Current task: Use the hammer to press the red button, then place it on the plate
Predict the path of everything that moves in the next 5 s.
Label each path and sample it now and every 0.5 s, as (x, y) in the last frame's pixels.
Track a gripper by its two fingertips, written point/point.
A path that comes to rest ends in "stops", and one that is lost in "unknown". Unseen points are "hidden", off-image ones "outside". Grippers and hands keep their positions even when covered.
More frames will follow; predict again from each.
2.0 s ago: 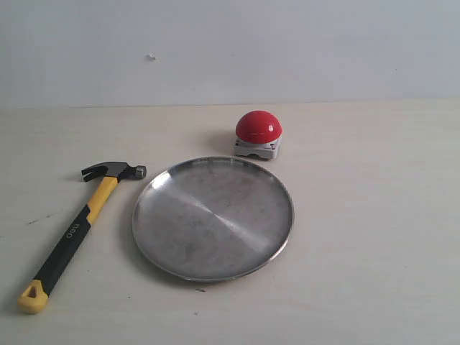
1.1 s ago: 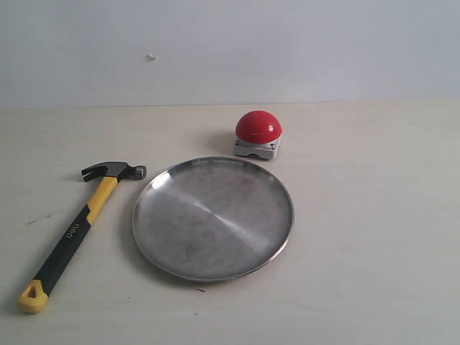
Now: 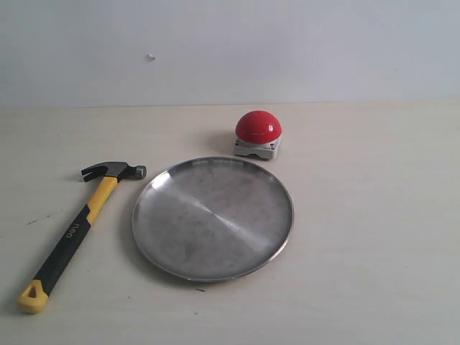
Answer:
black and yellow claw hammer: (78, 230) (78, 230) (78, 230) (78, 230) (78, 230) (78, 230) (78, 230) (75, 229) (73, 227) (75, 212) (78, 178)
robot's left gripper: outside outside outside (43, 164)/(44, 164) (93, 183)/(125, 188) (88, 182)/(119, 190) (90, 187)/(121, 196) (92, 195)/(122, 204) (100, 196)/(115, 200) (102, 183)/(117, 188) (97, 140)/(113, 144)

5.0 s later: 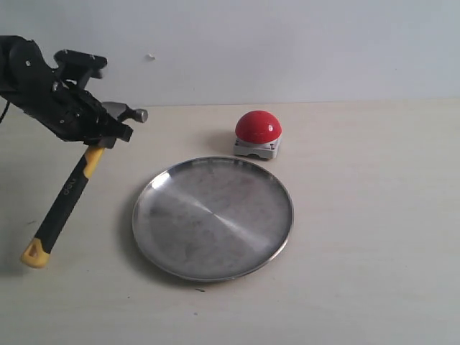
black and yellow claw hammer: (78, 178) (94, 117) (134, 103) (122, 81) (115, 73) (112, 75) (110, 77) (111, 75) (118, 80) (123, 83) (128, 85)
robot's left gripper: (97, 140)/(113, 144) (102, 72)/(122, 76) (127, 50)/(148, 50) (92, 15)/(120, 15) (94, 26)/(122, 27) (91, 25)/(119, 26) (90, 26)/(119, 26) (91, 25)/(119, 25) (94, 30)/(122, 28) (105, 32)/(132, 31) (110, 32)/(137, 31)
robot's right gripper: outside outside outside outside outside outside (282, 121)/(282, 121) (203, 165)/(219, 141) (125, 145)/(150, 122) (114, 141)/(140, 122) (112, 145)/(138, 129)

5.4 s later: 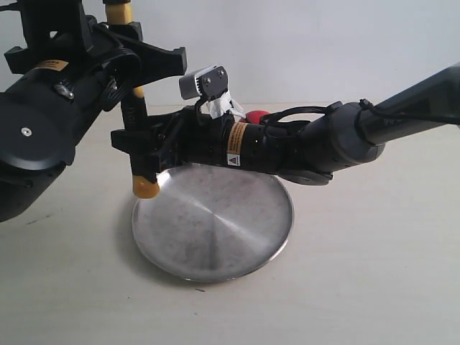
black and yellow claw hammer: (132, 86) (137, 90) (142, 93) (149, 90) (157, 86) (161, 85) (160, 88) (159, 91) (156, 94) (145, 95) (143, 98)
robot's left gripper: (111, 31)/(138, 30) (126, 33)/(152, 33) (127, 39)/(154, 41) (114, 28)/(157, 33) (76, 11)/(150, 26) (2, 7)/(80, 10) (86, 43)/(101, 46) (83, 38)/(87, 38) (104, 36)/(115, 45) (99, 71)/(111, 82) (117, 82)/(127, 95)
robot's right gripper: (114, 138)/(138, 124) (119, 138)/(131, 130) (118, 146)/(128, 138) (122, 148)/(131, 141) (127, 142)/(138, 136) (133, 137)/(144, 132) (133, 138)/(144, 134) (132, 140)/(143, 135) (131, 145)/(142, 140) (121, 149)/(131, 143) (120, 154)/(129, 147)

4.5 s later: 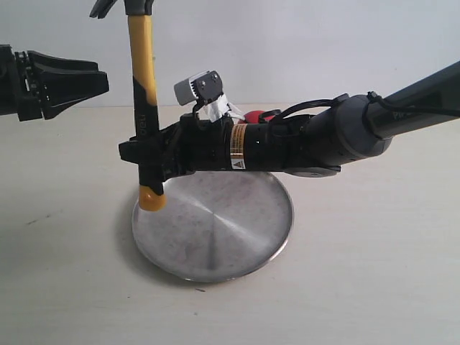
black and yellow claw hammer: (145, 95) (143, 98) (139, 97) (135, 95) (132, 98) (133, 100) (134, 101) (133, 106) (130, 114) (140, 122) (158, 122)
robot's left gripper: (99, 71)/(111, 82) (117, 82)/(127, 95) (123, 90)/(131, 106) (147, 100)/(154, 119) (160, 96)/(167, 114) (162, 100)/(165, 109) (162, 99)/(165, 107) (151, 100)/(155, 108) (143, 104)/(150, 110) (159, 108)/(171, 113) (178, 106)/(190, 111)
robot's right gripper: (121, 149)/(131, 143) (120, 154)/(129, 147) (109, 157)/(118, 149) (103, 157)/(111, 149) (102, 160)/(109, 152) (101, 160)/(108, 151) (101, 160)/(108, 150) (112, 171)/(126, 153) (195, 163)/(196, 163) (283, 117)/(283, 117) (377, 121)/(378, 121)

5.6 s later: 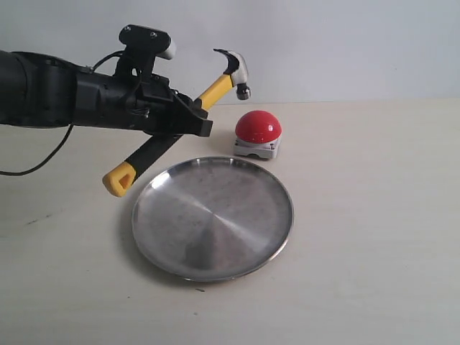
black and yellow claw hammer: (178, 123) (178, 122) (165, 137) (199, 134) (210, 130) (216, 134) (215, 132) (215, 127) (214, 95) (214, 104) (214, 134)
robot's left gripper: (191, 112)/(203, 116) (192, 112)/(204, 116) (180, 127)/(193, 132) (210, 123)/(223, 126) (218, 121)/(230, 124) (223, 124)/(236, 127) (223, 124)/(236, 127) (225, 120)/(237, 124) (222, 75)/(235, 78) (225, 112)/(237, 115) (213, 83)/(227, 86)
robot's right gripper: (448, 181)/(448, 181) (456, 176)/(456, 176) (455, 176)/(456, 176) (455, 176)/(456, 176) (455, 176)/(456, 176) (455, 176)/(456, 176) (455, 176)/(456, 176) (455, 176)/(455, 176) (451, 178)/(451, 178) stops

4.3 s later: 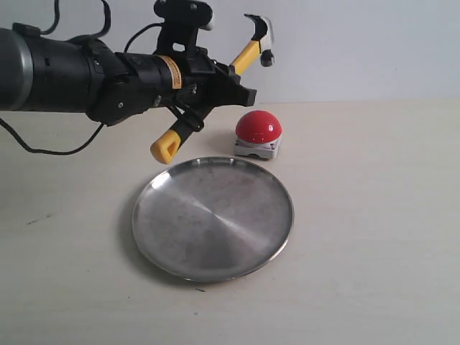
black and yellow claw hammer: (214, 88) (214, 127) (214, 145) (214, 163) (206, 177) (193, 187) (189, 196) (186, 195) stops
robot's left gripper: (223, 78)/(236, 82) (223, 117)/(235, 121) (210, 137)/(223, 141) (223, 136)/(232, 138) (218, 166)/(225, 165) (207, 176)/(215, 173) (203, 183)/(211, 179) (198, 185)/(206, 182) stops

